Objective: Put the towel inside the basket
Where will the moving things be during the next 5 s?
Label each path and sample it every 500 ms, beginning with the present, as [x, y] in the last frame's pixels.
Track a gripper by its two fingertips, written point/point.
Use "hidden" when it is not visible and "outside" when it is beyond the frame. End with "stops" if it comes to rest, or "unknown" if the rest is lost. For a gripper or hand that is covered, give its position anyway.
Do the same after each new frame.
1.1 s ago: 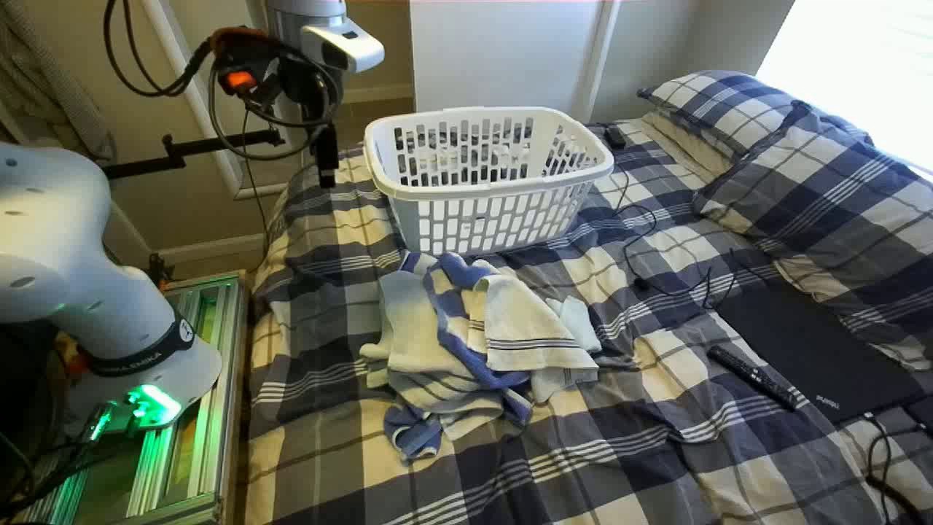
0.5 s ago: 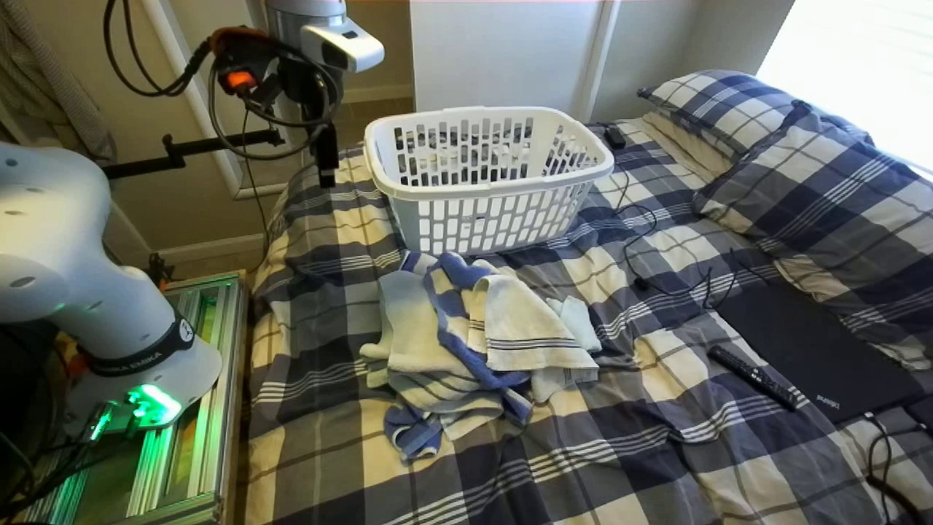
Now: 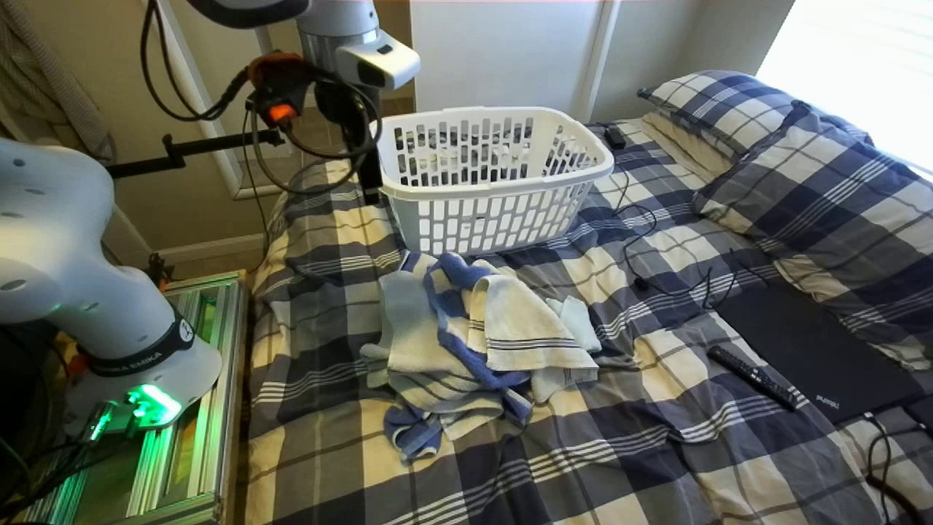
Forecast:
white towel with thin dark stripes: [531, 331] [531, 331] [531, 331] [531, 331] [531, 331] [531, 331] [530, 330] [527, 302] [516, 188] [513, 127] [509, 138]
gripper: [371, 202]/[360, 170] [438, 243]/[415, 213] [486, 269]/[456, 242] [496, 271]/[464, 245] [506, 280]/[474, 254] [507, 293]/[481, 271] [498, 289]/[489, 281] [510, 253]/[508, 252] [526, 127]/[523, 127] [510, 44]/[508, 45] [514, 43]/[509, 45]

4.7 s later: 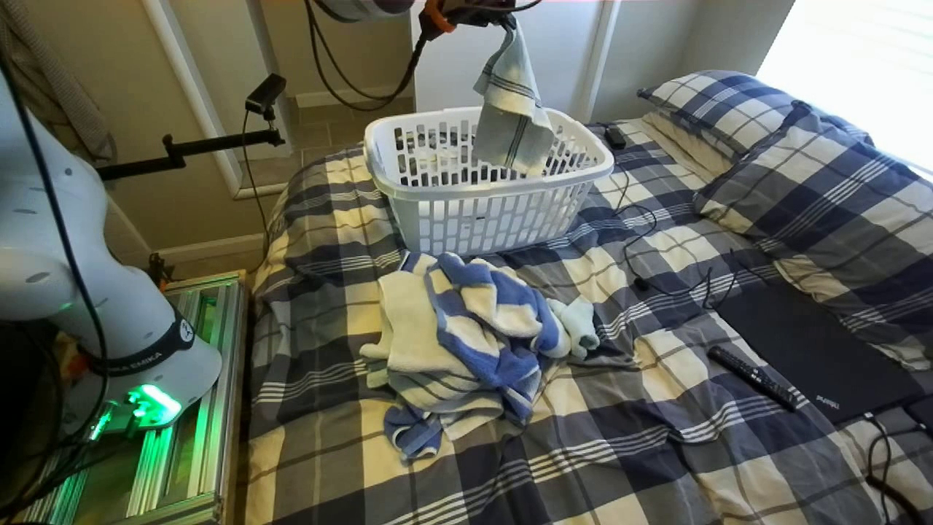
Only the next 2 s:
white towel with thin dark stripes: [512, 105] [507, 167] [504, 210] [503, 217] [503, 217]
gripper: [513, 26]/[511, 27] [506, 94]/[493, 96] [520, 131]/[487, 133] [494, 121]/[454, 118] [492, 145]/[456, 129]

